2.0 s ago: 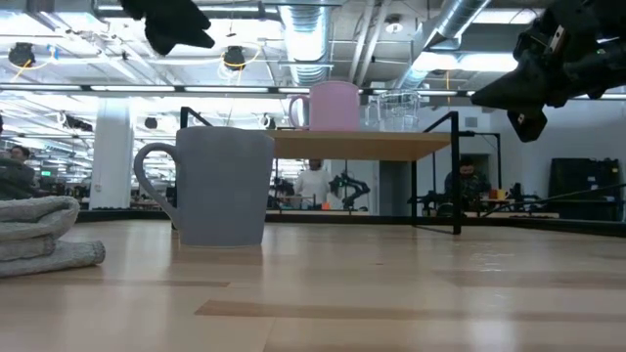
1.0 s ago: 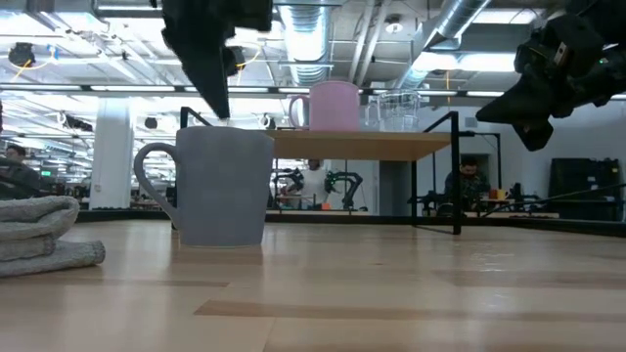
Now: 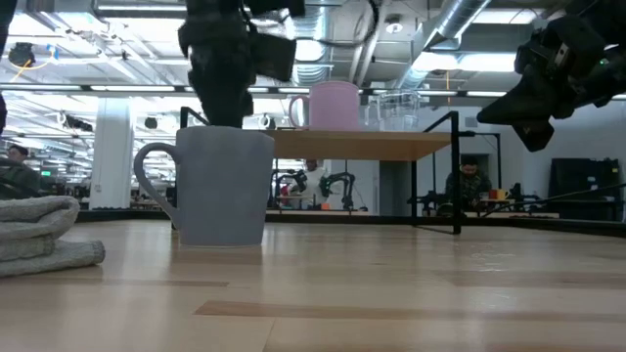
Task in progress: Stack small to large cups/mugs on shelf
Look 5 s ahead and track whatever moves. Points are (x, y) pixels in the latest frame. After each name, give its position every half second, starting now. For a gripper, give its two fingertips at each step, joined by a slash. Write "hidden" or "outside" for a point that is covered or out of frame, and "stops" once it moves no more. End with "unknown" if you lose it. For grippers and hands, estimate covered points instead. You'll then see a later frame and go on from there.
gray mug: (215, 186) (215, 186) (214, 183) (213, 130) (229, 70) (240, 54) (246, 66) (244, 102) (248, 104) stops
robot's left gripper: (235, 158)/(233, 151) (241, 173)/(240, 169) (240, 171)/(240, 171) (234, 130)/(234, 130) (238, 63)/(238, 62) (247, 50)/(247, 50) (247, 67)/(247, 66) (247, 103)/(247, 103) (252, 110)/(252, 109) (254, 104)/(255, 101) (251, 104)/(251, 101)

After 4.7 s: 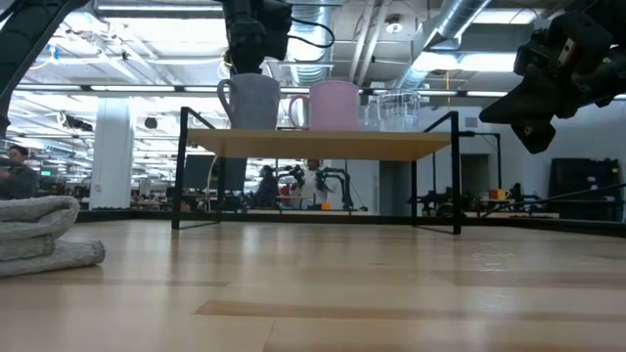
robot's left gripper: (252, 103)/(253, 99) (251, 105)/(251, 100) (251, 104)/(252, 97) (249, 106)/(249, 99) (250, 93)/(250, 84) (265, 44)/(265, 32) outside (219, 14)/outside (201, 4)/outside (189, 44)/(184, 24) (175, 67)/(175, 65)
robot's right gripper: (481, 117)/(481, 119) (481, 117)/(481, 119) (481, 117)/(481, 119) (481, 117)/(481, 119) (481, 117)/(481, 119) (479, 116)/(479, 118) (476, 105)/(475, 107) stops

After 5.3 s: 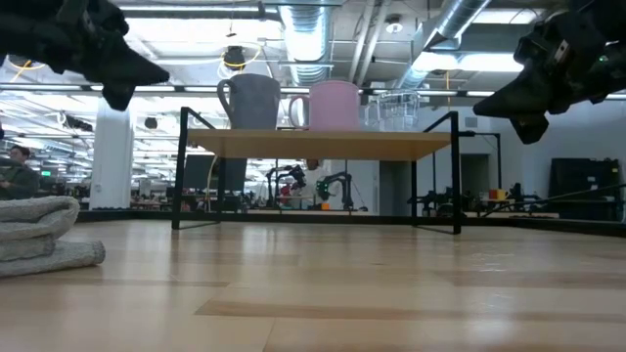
robot's left gripper: (168, 75)/(168, 74) (162, 101)/(162, 101) (161, 103)/(161, 103) (169, 104)/(169, 104) (170, 117)/(170, 117) stops
robot's right gripper: (475, 110)/(475, 111) (478, 107)/(477, 108) (476, 117)/(475, 118) (476, 116)/(476, 118) (478, 128)/(477, 130) (483, 144)/(482, 146) stops

